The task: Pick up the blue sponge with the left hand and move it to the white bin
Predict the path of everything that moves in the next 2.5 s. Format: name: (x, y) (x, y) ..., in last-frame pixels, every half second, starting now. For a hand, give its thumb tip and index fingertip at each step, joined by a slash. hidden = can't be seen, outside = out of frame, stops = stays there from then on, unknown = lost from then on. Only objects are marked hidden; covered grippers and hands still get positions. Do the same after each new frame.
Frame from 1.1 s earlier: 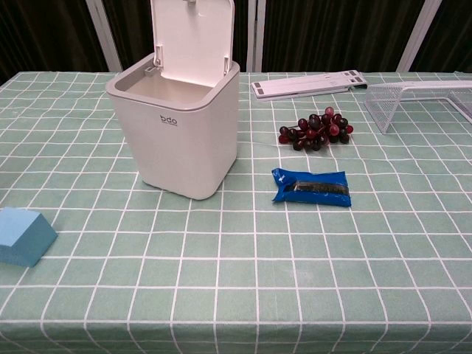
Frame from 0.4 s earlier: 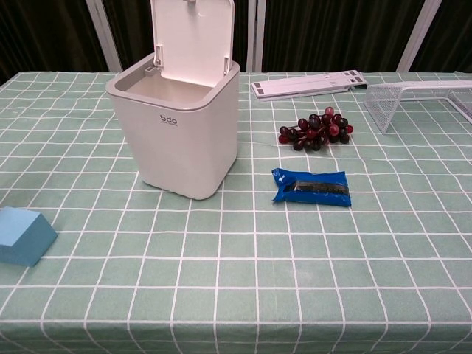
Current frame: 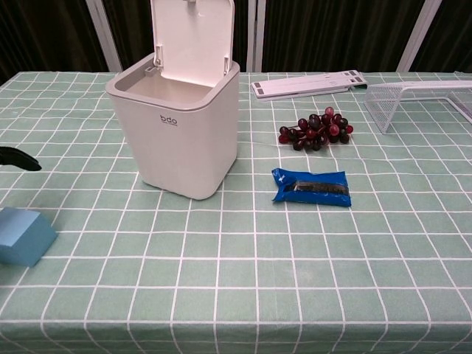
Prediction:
blue sponge: (22, 236) (22, 236) (21, 229) hidden (70, 2) (109, 11)
left black robot hand: (0, 254)/(39, 168) (1, 274)/(55, 188) (10, 246)/(37, 206) outside outside (125, 18)/(146, 1)

